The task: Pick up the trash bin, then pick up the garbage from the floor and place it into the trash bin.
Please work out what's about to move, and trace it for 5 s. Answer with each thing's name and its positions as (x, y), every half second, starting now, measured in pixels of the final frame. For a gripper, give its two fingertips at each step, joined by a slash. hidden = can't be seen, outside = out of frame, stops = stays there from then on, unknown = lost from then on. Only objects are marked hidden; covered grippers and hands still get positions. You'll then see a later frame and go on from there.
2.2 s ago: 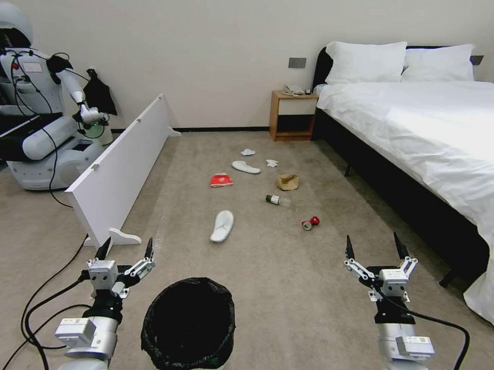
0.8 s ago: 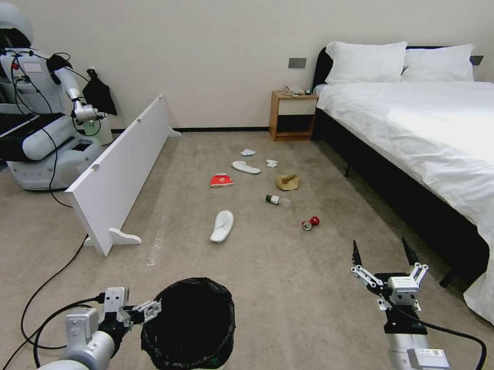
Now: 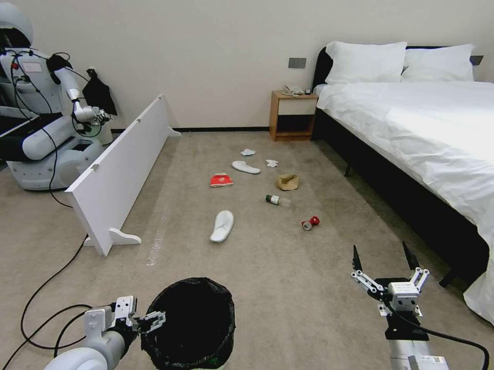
trash bin with black liner: (188, 325) (188, 325) (188, 325) (189, 321) (188, 306) (182, 295) (169, 293) (164, 292) (165, 291) (166, 291) (156, 290)
white slipper: (222, 226) (222, 226) (222, 226) (222, 226) (222, 226) (222, 226) (222, 226) (222, 230) (221, 233) (221, 237) (220, 247)
crushed red can: (311, 224) (311, 224) (311, 224) (311, 224) (311, 224) (311, 224) (311, 224) (312, 227) (313, 229) (314, 233) (318, 242)
robot's left gripper: (132, 315)/(166, 310) (134, 316)/(166, 311) (146, 320)/(159, 317) (155, 322)/(156, 322) (151, 304)/(152, 304) (143, 285)/(145, 285) (126, 284)/(127, 284) (121, 286)/(122, 285) (122, 285)/(124, 285) (124, 285)/(125, 285) (119, 285)/(121, 285)
robot's right gripper: (404, 247)/(355, 250) (405, 247)/(356, 250) (404, 245)/(354, 248) (405, 245)/(354, 249) (408, 249)/(358, 252) (399, 266)/(353, 267) (394, 277)/(350, 279) stops

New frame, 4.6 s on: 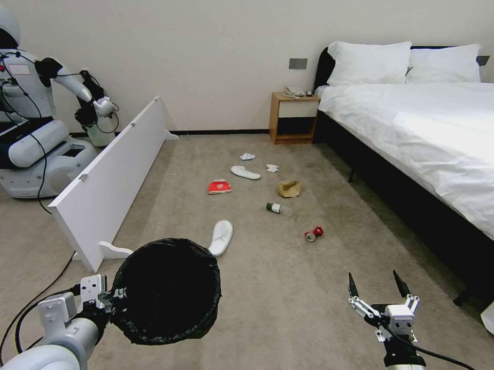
trash bin with black liner: (166, 291) (153, 290) (141, 289) (141, 290) (142, 289) (143, 289) (145, 289) (143, 300) (136, 307) (125, 303) (120, 304)
white slipper: (221, 238) (220, 249) (219, 261) (217, 284) (215, 309) (211, 333) (210, 342) stops
crushed red can: (314, 234) (319, 244) (323, 256) (330, 276) (340, 301) (348, 325) hidden hidden (351, 333) stops
robot's left gripper: (124, 285)/(125, 285) (117, 285)/(119, 284) (97, 287)/(98, 286) (97, 288)/(99, 288) (98, 288)/(100, 287) (100, 287)/(101, 286) (100, 287)/(102, 286) (101, 286)/(103, 286) (93, 309)/(95, 309) (74, 303)/(76, 303) (69, 306)/(71, 306)
robot's right gripper: (395, 276)/(351, 277) (394, 275)/(350, 277) (393, 274)/(349, 277) (394, 274)/(350, 277) (392, 274)/(348, 277) (391, 273)/(347, 277) (381, 282)/(340, 284) (349, 288)/(313, 291) (285, 280)/(255, 286) (253, 300)/(223, 305) (244, 311)/(215, 316)

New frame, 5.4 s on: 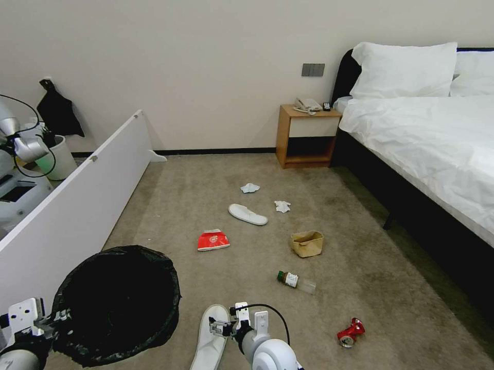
trash bin with black liner: (117, 306) (114, 308) (113, 307) (113, 307) (112, 306) (111, 306) (115, 306) (129, 306) (156, 303) (165, 302) (167, 303)
white slipper: (211, 341) (211, 341) (211, 341) (211, 341) (211, 341) (211, 341) (213, 337) (225, 313) (246, 252) (235, 193) (198, 163)
robot's left gripper: (66, 307)/(68, 307) (63, 309)/(64, 308) (62, 310)/(63, 309) (60, 309)/(62, 308) (60, 309)/(62, 308) (59, 309)/(61, 308) (59, 308)/(61, 308) (77, 309)/(79, 308) (112, 295)/(114, 295) (122, 291)/(124, 291) (123, 295)/(124, 294)
robot's right gripper: (238, 316)/(210, 320) (236, 318)/(209, 319) (228, 318)/(202, 317) (230, 323)/(205, 321) (231, 328)/(211, 326) (224, 328)/(217, 328) (221, 329)/(221, 329) (230, 303)/(230, 303) (259, 246)/(259, 246) (249, 192)/(249, 192) (201, 147)/(200, 147)

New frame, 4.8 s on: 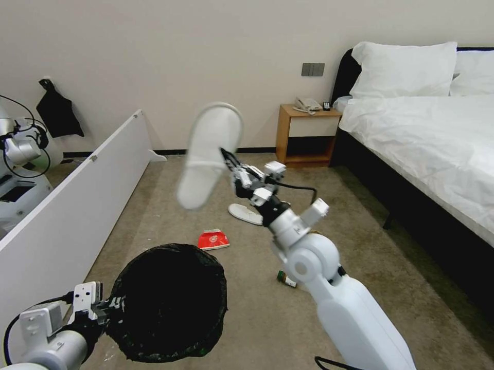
white slipper: (210, 154) (175, 180) (140, 205) (179, 242) (164, 272) (164, 288) (165, 303) (162, 300) (161, 296) stops
robot's right gripper: (218, 151)/(218, 151) (161, 163)/(161, 164) (164, 199)/(164, 199) (198, 238)/(198, 238) (181, 264)/(181, 264) (173, 266)/(170, 271) (183, 255)/(166, 282) (244, 208)/(218, 234) (330, 231)/(300, 234) (374, 284)/(341, 278) (375, 319)/(343, 309)

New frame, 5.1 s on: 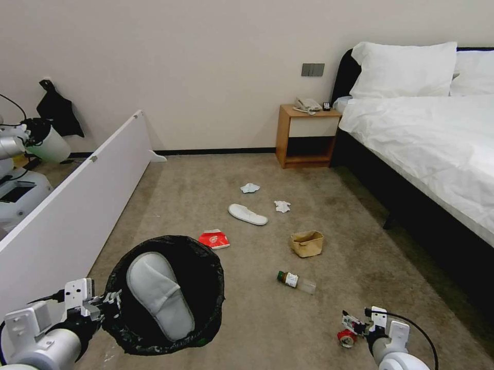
crushed red can: (351, 333) (351, 333) (351, 333) (351, 329) (351, 323) (350, 318) (349, 312) (347, 311) (346, 313) stops
robot's right gripper: (376, 323)/(344, 313) (373, 336)/(343, 324) (358, 330)/(330, 318) (364, 343)/(338, 331) (353, 339)/(342, 334) (346, 334)/(346, 334) (350, 329)/(347, 328) (363, 316)/(344, 312) (371, 307)/(341, 302) (366, 307)/(337, 304) (362, 311)/(334, 306)

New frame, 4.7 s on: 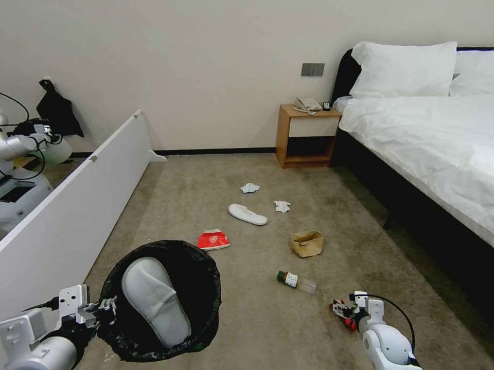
trash bin with black liner: (160, 301) (159, 301) (158, 301) (158, 303) (158, 303) (159, 302) (159, 301) (161, 302) (164, 307) (168, 312) (165, 312)
white slipper: (156, 301) (155, 302) (154, 302) (154, 304) (154, 304) (155, 302) (155, 301) (157, 302) (161, 309) (164, 315) (162, 315)
crushed red can: (345, 316) (345, 316) (345, 316) (346, 318) (346, 318) (346, 320) (347, 320) (349, 313) (315, 245) (265, 180) (199, 190)
robot's left gripper: (115, 295)/(116, 294) (114, 295)/(115, 294) (113, 295)/(115, 295) (114, 297)/(115, 296) (113, 297)/(115, 296) (114, 295)/(115, 294) (114, 295)/(115, 295) (115, 295)/(117, 295) (121, 300)/(122, 299) (123, 307)/(124, 306) (120, 310)/(121, 310)
robot's right gripper: (363, 306)/(335, 303) (360, 314)/(333, 308) (358, 318)/(331, 310) (360, 323)/(334, 313) (361, 322)/(334, 313) (356, 323)/(338, 317) (350, 321)/(343, 319) (351, 315)/(344, 314) (355, 259)/(347, 258) (270, 179)/(262, 181) (162, 173)/(153, 180)

